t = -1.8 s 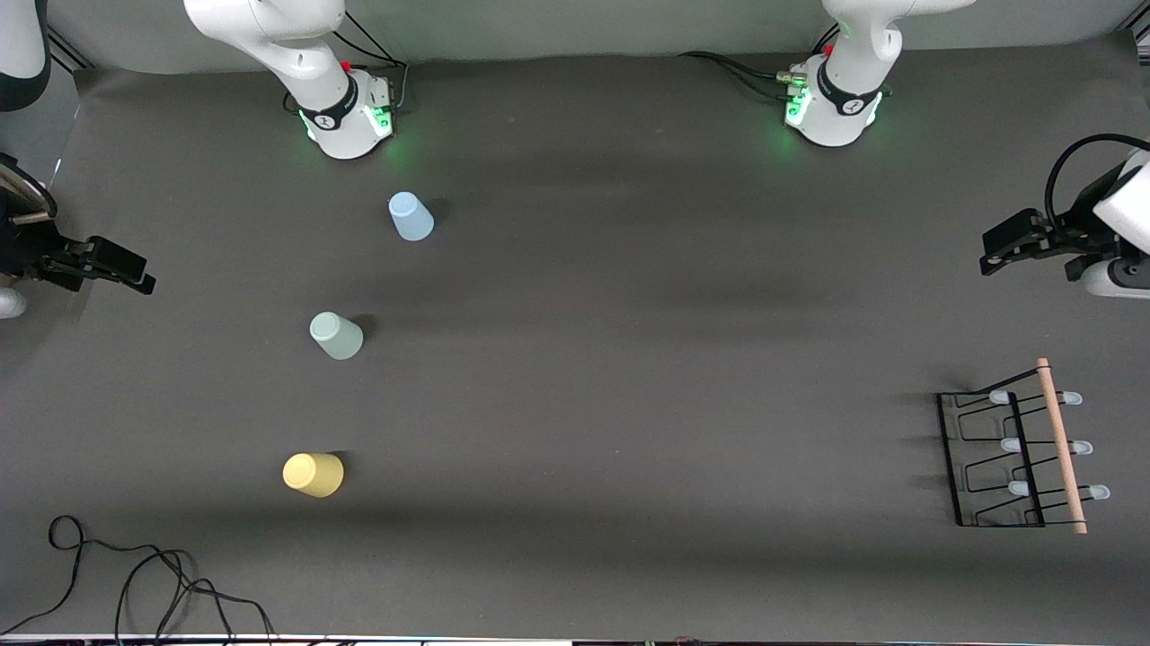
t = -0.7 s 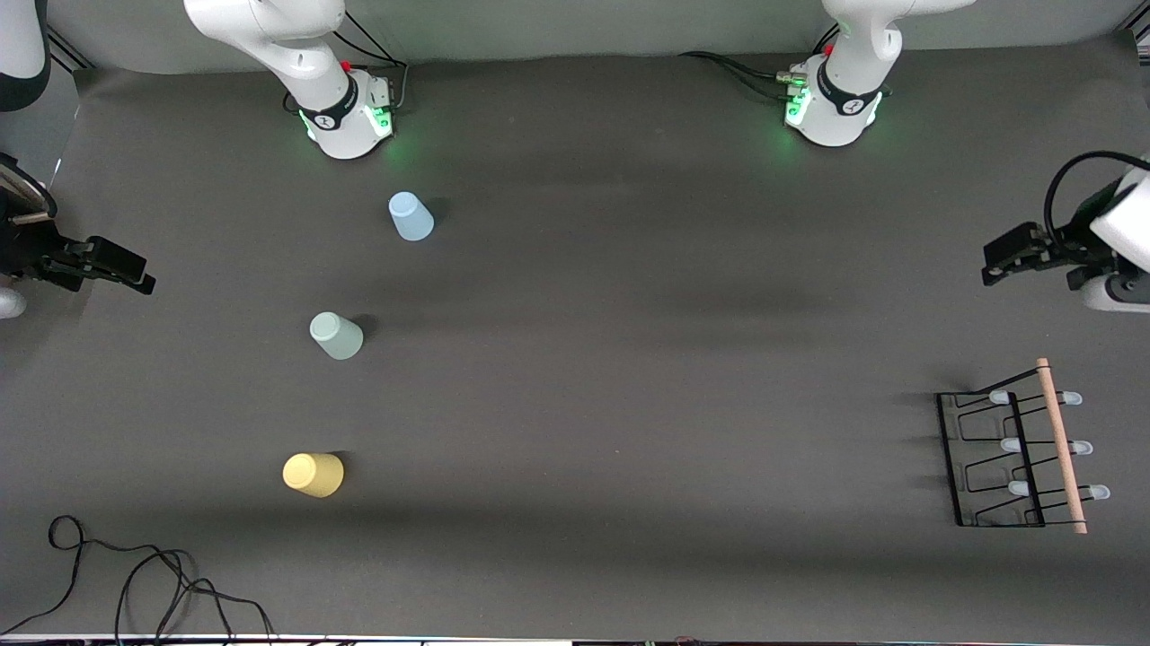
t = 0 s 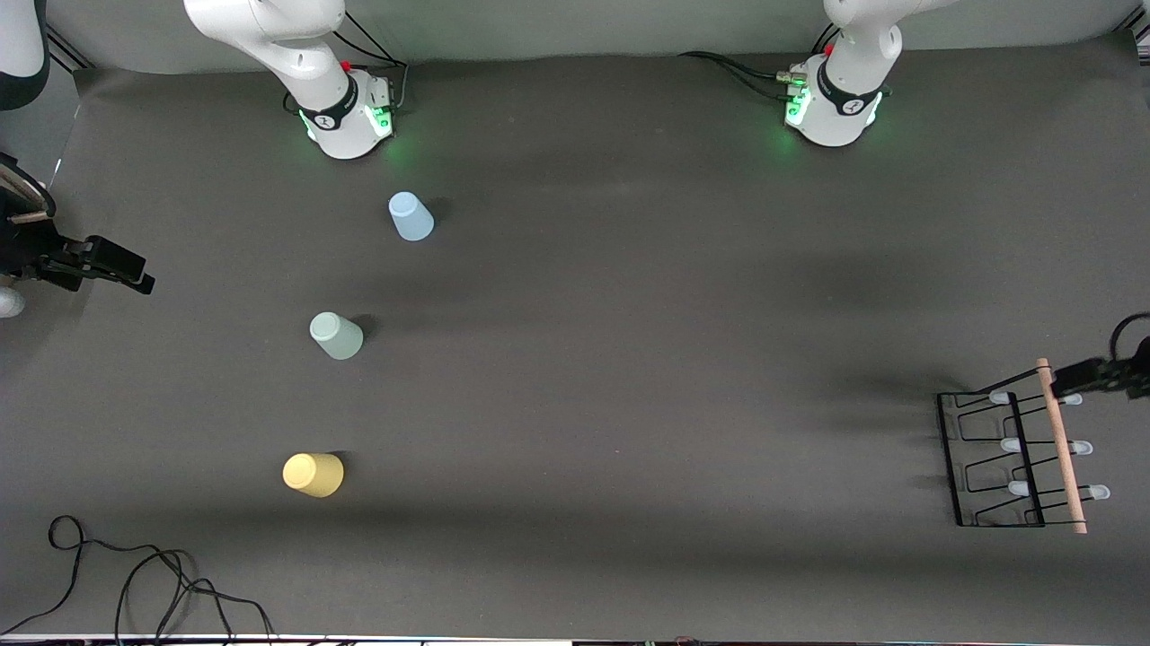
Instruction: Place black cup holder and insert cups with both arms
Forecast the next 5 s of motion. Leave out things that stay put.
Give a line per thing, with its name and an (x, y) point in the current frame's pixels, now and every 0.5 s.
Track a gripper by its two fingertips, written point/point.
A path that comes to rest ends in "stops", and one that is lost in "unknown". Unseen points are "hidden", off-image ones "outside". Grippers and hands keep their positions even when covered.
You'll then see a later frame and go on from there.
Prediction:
black wire cup holder with wooden handle: (1017, 450) (1017, 450) (1016, 449) (986, 441) (925, 426) (828, 395) (705, 356) (629, 340) (603, 331) (595, 335) (587, 340)
robot's left gripper: (1058, 390)/(1128, 390) (1021, 419)/(1081, 420) (1035, 426)/(1068, 427) (1043, 421)/(1053, 422) (979, 407)/(989, 406) (854, 372)/(864, 371) (713, 329)/(723, 329) (599, 290)/(608, 291) (588, 297)/(597, 298) (582, 307)/(591, 308) (579, 311)/(588, 311)
robot's right gripper: (82, 285)/(148, 288) (82, 285)/(149, 288) (82, 285)/(149, 288) (82, 285)/(149, 288) (82, 285)/(149, 288) (81, 285)/(148, 288) (81, 285)/(147, 288) (81, 285)/(148, 287) (84, 284)/(151, 287) (94, 284)/(161, 286) (133, 277)/(197, 275)

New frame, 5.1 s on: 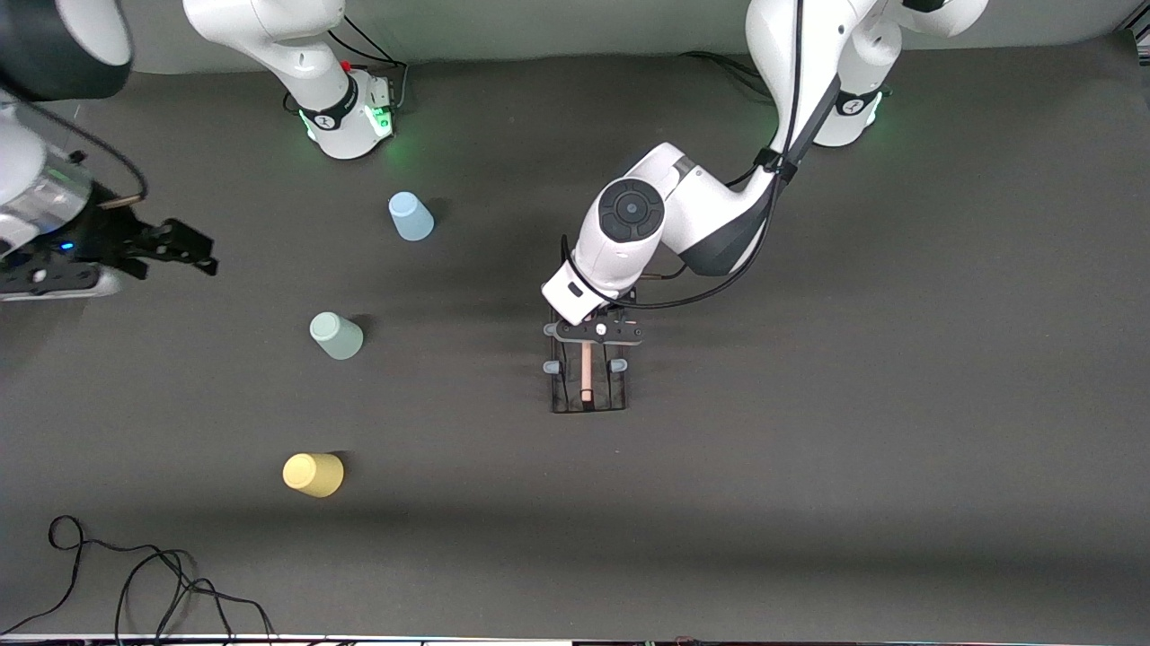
pale green cup: (336, 334) (336, 334) (336, 334) (336, 334) (337, 332) (340, 319) (344, 306) (468, 283) (546, 277) (553, 287) (552, 297)
robot's left gripper: (579, 311)/(588, 311) (563, 316)/(609, 320) (645, 331)/(707, 328) (806, 318)/(875, 317) (994, 296)/(1066, 298) (1011, 290)/(1092, 289) (1004, 299)/(1085, 299) (1003, 306)/(1083, 307) (996, 304)/(1075, 306) stops
robot's right gripper: (150, 272)/(214, 268) (186, 240)/(246, 235) (251, 284)/(302, 279) (300, 322)/(346, 318) (313, 327)/(350, 324) (295, 328)/(328, 327) (297, 293)/(334, 303) (458, 257)/(489, 279) (538, 253)/(563, 279) (545, 264)/(569, 288) (542, 272)/(566, 298)

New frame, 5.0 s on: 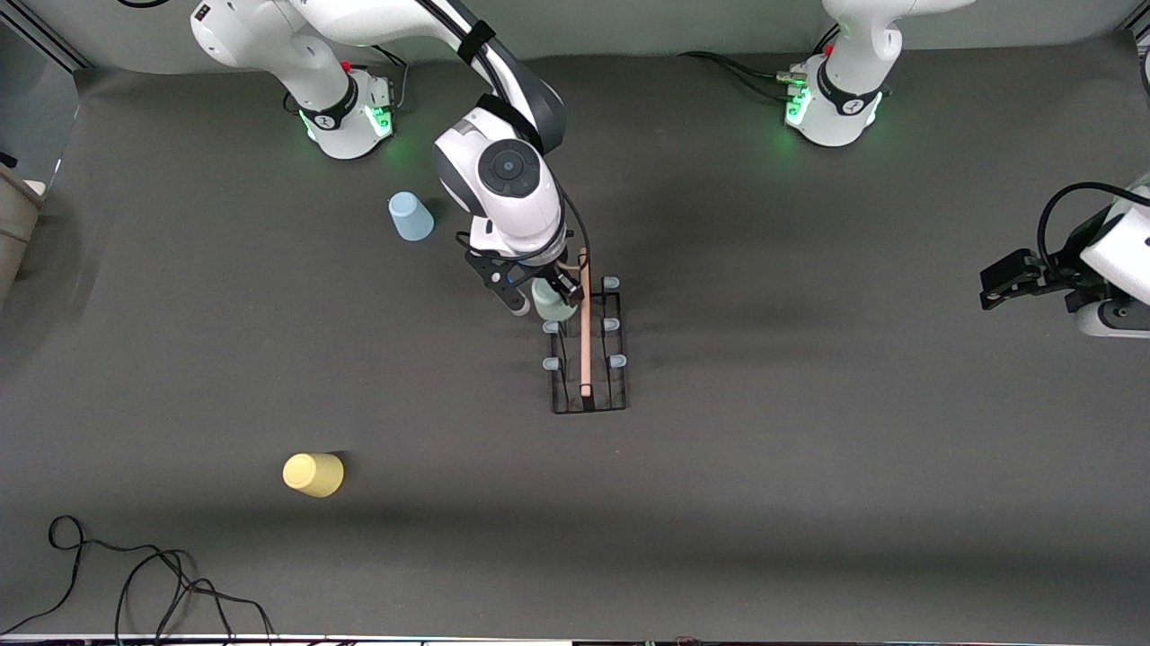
yellow cup: (313, 474) (313, 474) (313, 474) (313, 474) (313, 474) (309, 472) (303, 468) (314, 453) (394, 396) (472, 345) (527, 340)
robot's right gripper: (541, 272)/(567, 299) (483, 253)/(522, 294) (278, 318)/(340, 340) (144, 386)/(210, 388) (232, 455)/(288, 455) (265, 473)/(314, 475) (286, 470)/(321, 471) (262, 448)/(298, 451) (328, 382)/(365, 396) (459, 322)/(488, 351) (519, 316)/(543, 347)

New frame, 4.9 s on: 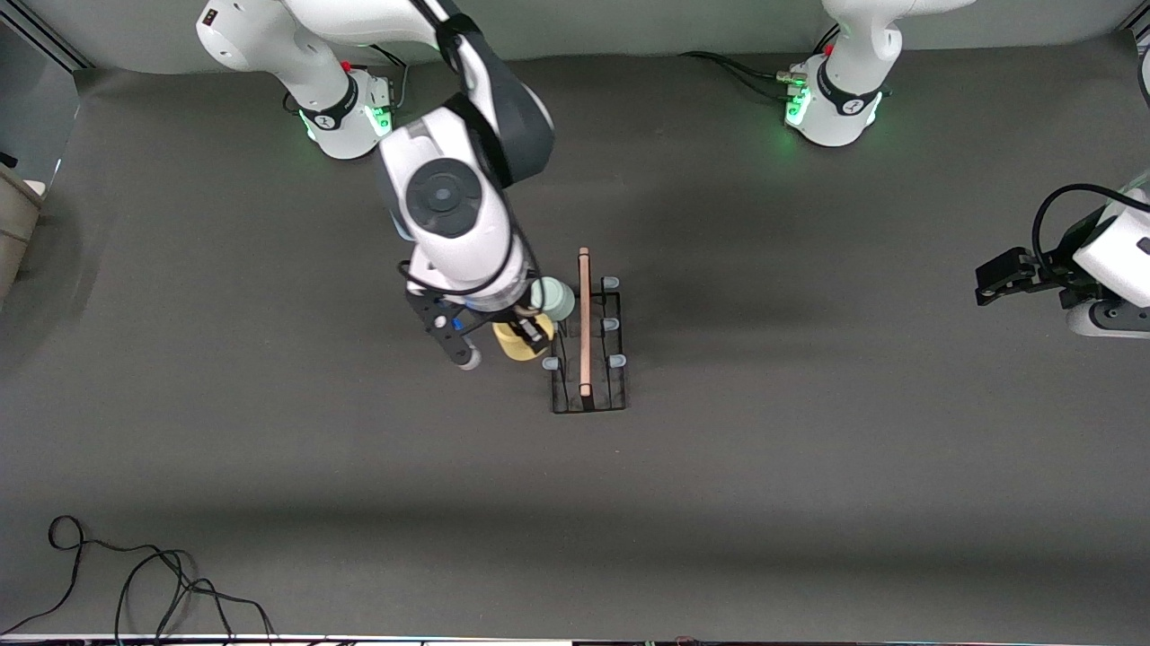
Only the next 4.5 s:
yellow cup: (523, 334) (540, 358) (553, 374) stops
robot's right gripper: (510, 312)/(535, 343) (530, 337)/(553, 367) (542, 355)/(564, 383) (536, 356)/(566, 395) (513, 313)/(547, 359) (389, 248)/(444, 284) (197, 242)/(261, 258) (82, 248)/(148, 251) (67, 256)/(137, 255) (78, 264)/(147, 263)

